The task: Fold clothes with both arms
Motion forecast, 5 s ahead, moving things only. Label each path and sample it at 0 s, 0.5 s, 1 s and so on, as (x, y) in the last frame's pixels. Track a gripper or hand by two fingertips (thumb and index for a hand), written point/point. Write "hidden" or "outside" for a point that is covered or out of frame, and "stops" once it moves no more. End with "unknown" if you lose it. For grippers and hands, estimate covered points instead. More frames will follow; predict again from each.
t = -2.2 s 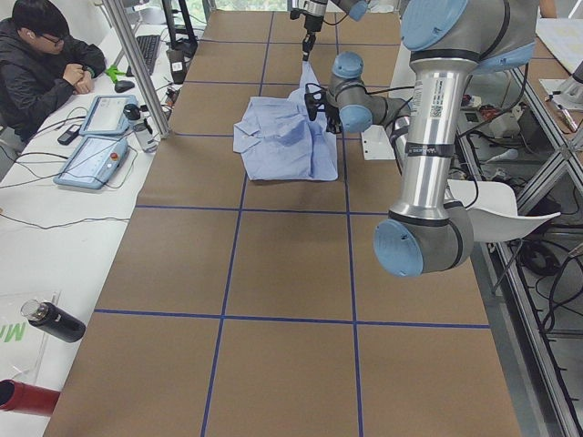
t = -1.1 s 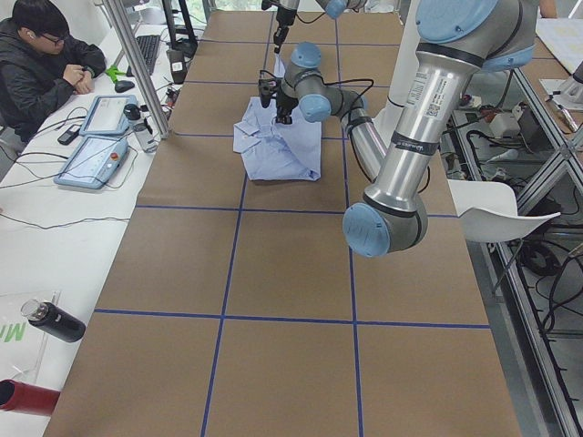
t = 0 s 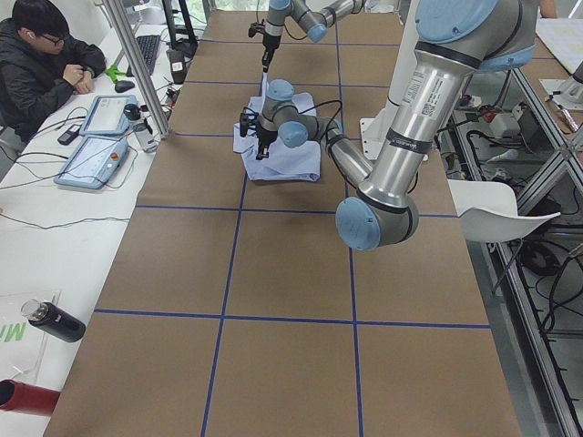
human hand on the left: (80, 70)/(83, 75) (81, 70)/(83, 75) (81, 70)/(84, 75) (75, 73)/(78, 78) (63, 79)/(67, 84) outside outside outside outside outside outside
human hand on the right: (86, 81)/(88, 90) (86, 81)/(88, 90) (86, 81)/(88, 90) (83, 82)/(87, 90) (79, 83)/(83, 91) (79, 71)/(85, 77) (80, 62)/(87, 66) outside outside outside outside
robot's left gripper: (262, 162)/(262, 162) (268, 163)/(268, 163) (267, 162)/(267, 162) (259, 164)/(259, 164) (257, 167)/(258, 163) (271, 165)/(276, 147) (298, 173)/(302, 154) (321, 179)/(322, 160) stops

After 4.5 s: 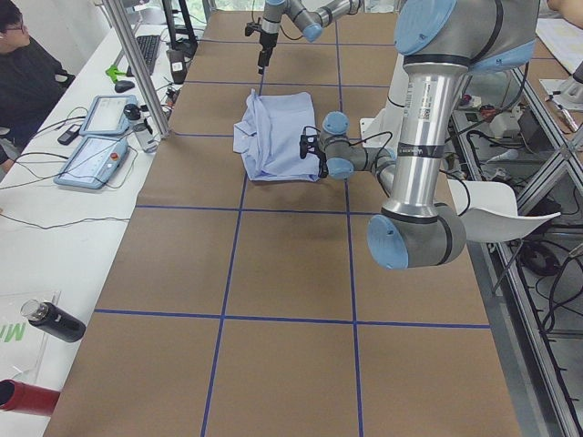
light blue shirt: (279, 137) (279, 137) (279, 137) (279, 137) (279, 137) (276, 140) (274, 142) (267, 146) (256, 151) (245, 157) (242, 158)
human hand on the left: outside outside outside (84, 99)/(90, 104) (92, 88)/(97, 93) (94, 83)/(99, 88) stops
human hand on the right: outside outside outside (70, 30)/(69, 23) (87, 66)/(92, 71) (89, 71)/(95, 77) stops
robot's left gripper: (321, 176)/(321, 159) (319, 178)/(320, 162) (319, 182)/(319, 166) (315, 180)/(315, 167) (314, 180)/(314, 168) (315, 175)/(315, 169) (304, 178)/(304, 178) (262, 194)/(262, 194) (200, 190)/(200, 190) (187, 176)/(188, 175) (205, 181)/(214, 166)
robot's right gripper: (262, 75)/(267, 68) (262, 75)/(267, 68) (262, 76)/(267, 68) (262, 75)/(267, 68) (262, 75)/(267, 68) (262, 75)/(267, 68) (262, 75)/(267, 67) (262, 75)/(267, 67) (263, 74)/(268, 67) (264, 75)/(269, 68) (264, 88)/(271, 81)

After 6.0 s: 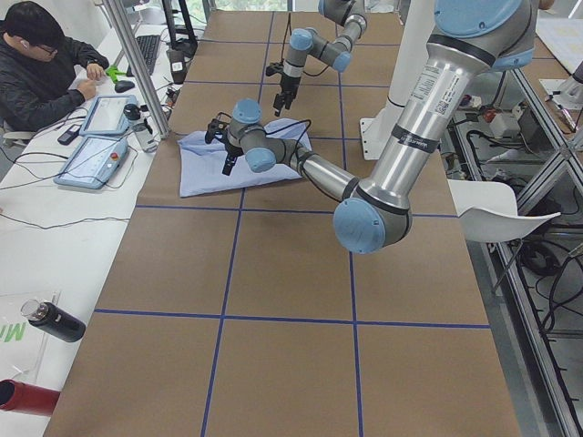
light blue shirt: (242, 158) (242, 158) (242, 158) (242, 158) (242, 158) (242, 158) (242, 158) (243, 158) (244, 157) (250, 155) (258, 151)
robot's left gripper: (227, 174)/(235, 155) (229, 174)/(237, 155) (229, 174)/(237, 155) (229, 174)/(237, 155) (229, 174)/(238, 155) (230, 176)/(238, 157) (230, 176)/(238, 157) (231, 175)/(239, 156) (233, 176)/(241, 157) (233, 176)/(241, 156) (240, 172)/(247, 152)
robot's right gripper: (277, 116)/(287, 110) (290, 125)/(298, 117) (297, 130)/(304, 122) (299, 132)/(305, 125) (300, 133)/(306, 127) (301, 133)/(305, 129) (303, 133)/(305, 130) (303, 131)/(304, 131) (304, 127)/(304, 127) (304, 123)/(304, 123) (313, 117)/(313, 117)

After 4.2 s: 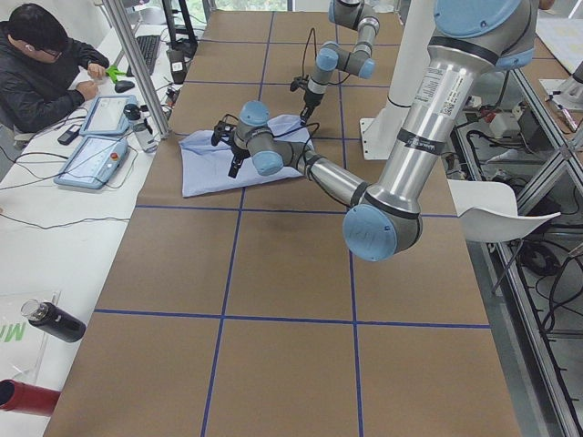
light blue shirt: (245, 157) (253, 153) (262, 150) (267, 147) (268, 147) (268, 147) (268, 147) (268, 147) (268, 147) (270, 146) (273, 144)
robot's left gripper: (233, 176)/(241, 157) (234, 175)/(242, 156) (252, 168)/(258, 148) (298, 158)/(300, 137) (326, 166)/(322, 145) (335, 169)/(328, 150) (335, 167)/(329, 150) (335, 166)/(330, 153) (335, 166)/(330, 153) (334, 166)/(330, 155) (333, 161)/(332, 160)
robot's right gripper: (304, 126)/(304, 126) (306, 118)/(306, 118) (320, 117)/(320, 117) (324, 115)/(324, 114) stops

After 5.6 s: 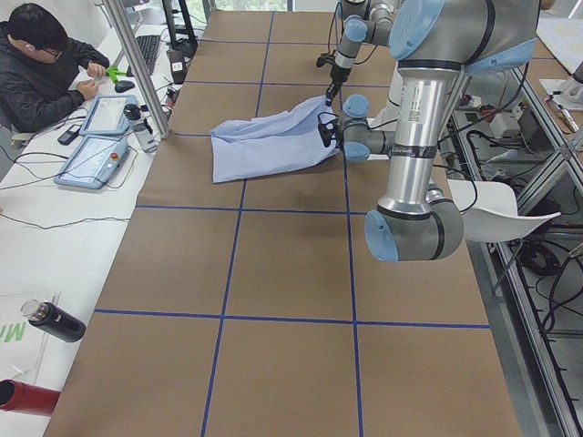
light blue shirt: (276, 143) (284, 138) (287, 136) (280, 137) (272, 137) (267, 138) (264, 138) stops
robot's left gripper: (339, 145)/(339, 145) (348, 126)/(348, 126) (328, 116)/(328, 116) (293, 122)/(293, 121) (269, 132)/(269, 131) (250, 139)/(250, 138) (242, 151)/(242, 150) (238, 152)/(238, 152) (234, 154)/(234, 153) (235, 155)/(239, 142) (237, 161)/(245, 144)
robot's right gripper: (331, 105)/(331, 105) (346, 92)/(346, 92) (330, 95)/(330, 95) (304, 93)/(304, 93) (279, 101)/(279, 101) (258, 106)/(258, 106) (248, 112)/(248, 112) (243, 114)/(243, 113) (242, 113)/(242, 113) (239, 114)/(245, 107) (256, 126)/(264, 114)

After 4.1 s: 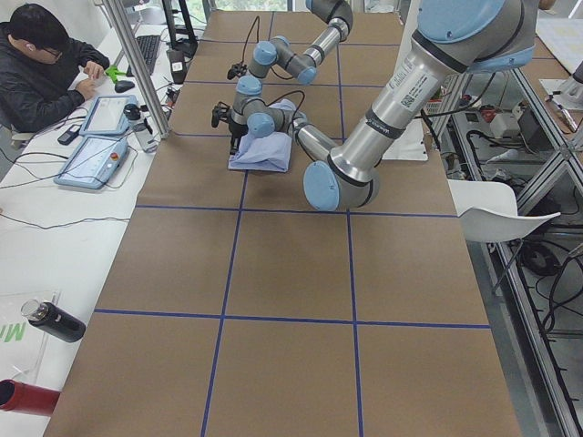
robot's left gripper: (233, 155)/(234, 152) (236, 156)/(242, 140) (237, 161)/(245, 144) (237, 162)/(245, 145) (238, 160)/(246, 143) (238, 157)/(247, 140) (248, 160)/(256, 142) (251, 174)/(262, 157) (241, 218)/(257, 199) (249, 267)/(263, 242) (279, 302)/(288, 272)
robot's right gripper: (242, 114)/(242, 113) (240, 115)/(247, 106) (260, 129)/(267, 117) (263, 131)/(266, 117) (244, 122)/(246, 107) (233, 111)/(236, 98) (245, 96)/(248, 85) (265, 62)/(265, 51) (285, 32)/(283, 22) (300, 24)/(298, 16) (302, 24)/(299, 16)

